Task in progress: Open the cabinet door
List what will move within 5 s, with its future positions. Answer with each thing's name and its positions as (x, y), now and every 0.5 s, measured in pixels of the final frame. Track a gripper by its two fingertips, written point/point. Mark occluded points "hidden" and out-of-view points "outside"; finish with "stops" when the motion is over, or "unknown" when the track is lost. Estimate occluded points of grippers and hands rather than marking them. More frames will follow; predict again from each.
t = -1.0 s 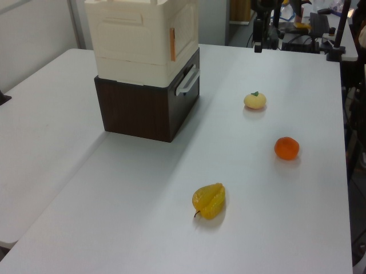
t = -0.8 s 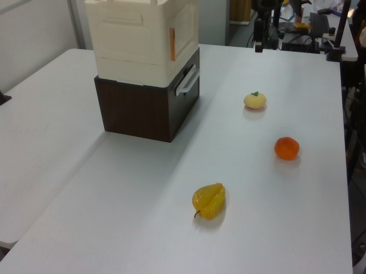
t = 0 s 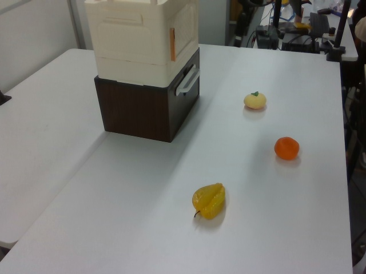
cream cabinet door with copper handle: (182, 32) (182, 32) (182, 32) (182, 32) (183, 32) (184, 33) (191, 33) (195, 33) (196, 33) (198, 33) (212, 31)
gripper: (242, 36)/(236, 47) (208, 31)/(198, 40) (186, 31)/(177, 41) (180, 38)/(174, 45) (175, 41)/(174, 43) (179, 42)/(178, 43) (194, 42)/(193, 44) (218, 21)/(209, 31) outside/(192, 6) (189, 14)/(179, 23) (208, 18)/(199, 29)

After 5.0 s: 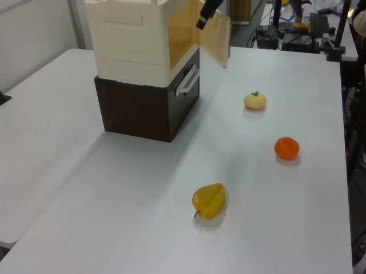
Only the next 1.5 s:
cream cabinet door with copper handle: (212, 31) (227, 26) (233, 20) (232, 16)
gripper: (209, 18)/(200, 29) (241, 16)/(233, 27) (247, 28)/(241, 38) (253, 49)/(247, 60)

